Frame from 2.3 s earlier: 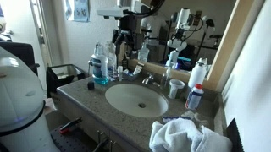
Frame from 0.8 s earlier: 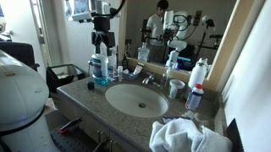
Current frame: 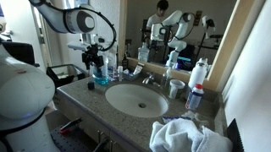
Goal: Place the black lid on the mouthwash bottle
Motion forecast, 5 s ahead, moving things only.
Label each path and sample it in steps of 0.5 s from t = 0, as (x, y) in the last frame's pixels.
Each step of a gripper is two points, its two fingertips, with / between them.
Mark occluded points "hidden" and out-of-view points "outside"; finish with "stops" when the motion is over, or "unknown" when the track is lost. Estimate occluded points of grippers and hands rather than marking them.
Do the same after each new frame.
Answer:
black lid: (91, 86) (91, 86) (91, 86) (91, 86) (91, 86) (91, 85) (90, 80) (91, 66) (95, 52) (99, 41) (99, 41)
gripper: (99, 72)/(89, 69) (94, 78)/(84, 75) (91, 81)/(81, 78) (94, 83)/(84, 82) (95, 87)/(88, 86) (95, 87)/(90, 86) (94, 82)/(89, 82) (94, 69)/(89, 69) (101, 51)/(95, 50) (103, 43)/(97, 43) (102, 43)/(97, 43)

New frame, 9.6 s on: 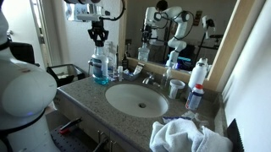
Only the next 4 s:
black lid: (100, 43) (100, 43) (100, 44) (100, 45) (100, 47) stops
gripper: (103, 46)/(97, 46) (103, 46)/(97, 46) (103, 47)/(98, 46) (103, 47)/(98, 46) (104, 48)/(98, 47) (106, 49)/(95, 47) (107, 48)/(96, 46) (110, 43)/(99, 41) (116, 36)/(105, 35)

